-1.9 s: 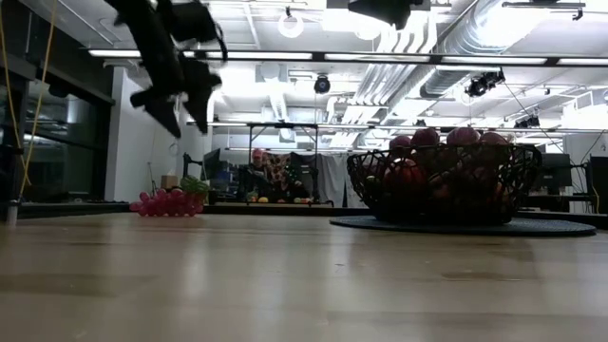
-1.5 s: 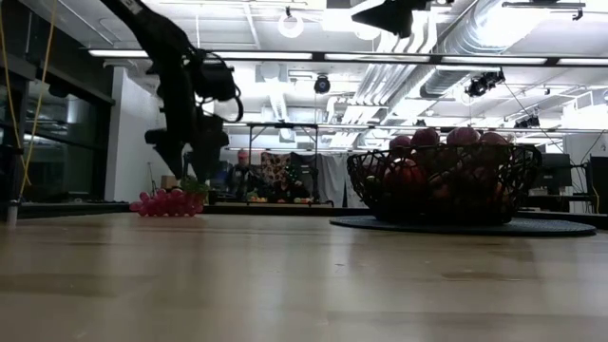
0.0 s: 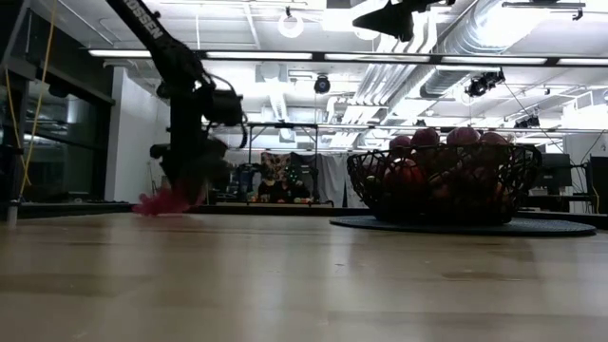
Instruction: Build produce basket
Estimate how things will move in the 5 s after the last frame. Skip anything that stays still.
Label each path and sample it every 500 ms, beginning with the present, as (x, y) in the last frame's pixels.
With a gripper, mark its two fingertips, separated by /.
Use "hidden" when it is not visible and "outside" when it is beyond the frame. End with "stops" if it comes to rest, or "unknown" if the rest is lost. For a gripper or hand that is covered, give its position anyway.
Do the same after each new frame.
red grape bunch with green leaf: (172, 196) (233, 96) (243, 9) (250, 3) (255, 0) (254, 0) (253, 0) (297, 27) (342, 54) (375, 94) (375, 131)
robot's left gripper: (180, 197)/(191, 203) (242, 96)/(252, 90) outside outside outside outside outside outside (334, 43)/(340, 23) (392, 85)/(402, 74) (391, 103)/(407, 92)
robot's right gripper: outside/(350, 23) outside/(350, 24) outside/(350, 23) outside/(350, 23) outside/(350, 23) outside/(350, 23) outside/(350, 23) outside/(347, 9) outside outside outside

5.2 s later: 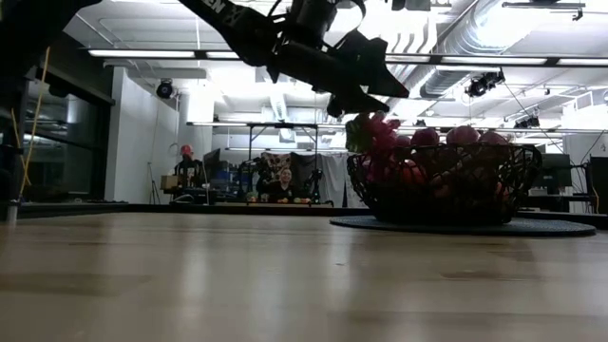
red grape bunch with green leaf: (375, 145) (375, 145) (375, 145) (376, 145) (378, 147) (386, 154) (392, 161) stops
robot's left gripper: (389, 106)/(408, 93) (334, 59)/(350, 44) outside outside outside outside outside outside outside outside (177, 3)/(177, 3)
robot's right gripper: outside outside outside (316, 14)/(323, 41) (337, 132)/(337, 132) (401, 121)/(401, 121) (385, 32)/(385, 32) outside outside stops

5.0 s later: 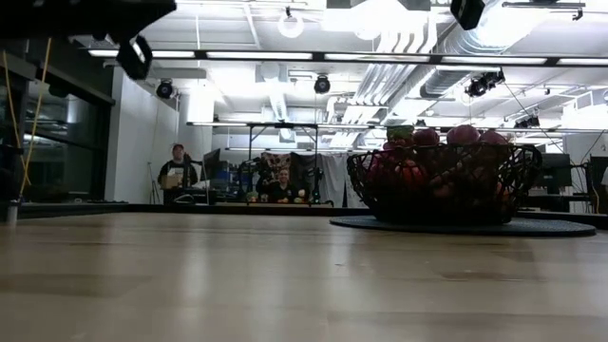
robot's left gripper: (177, 3)/(177, 3) (159, 44)/(159, 44) (130, 65)/(130, 65) (144, 69)/(144, 69) (146, 99)/(146, 99) stops
robot's right gripper: outside outside outside outside outside outside (474, 2)/(474, 2) (483, 21)/(483, 21) (483, 46)/(483, 46) (483, 56)/(483, 56) (483, 63)/(483, 63)

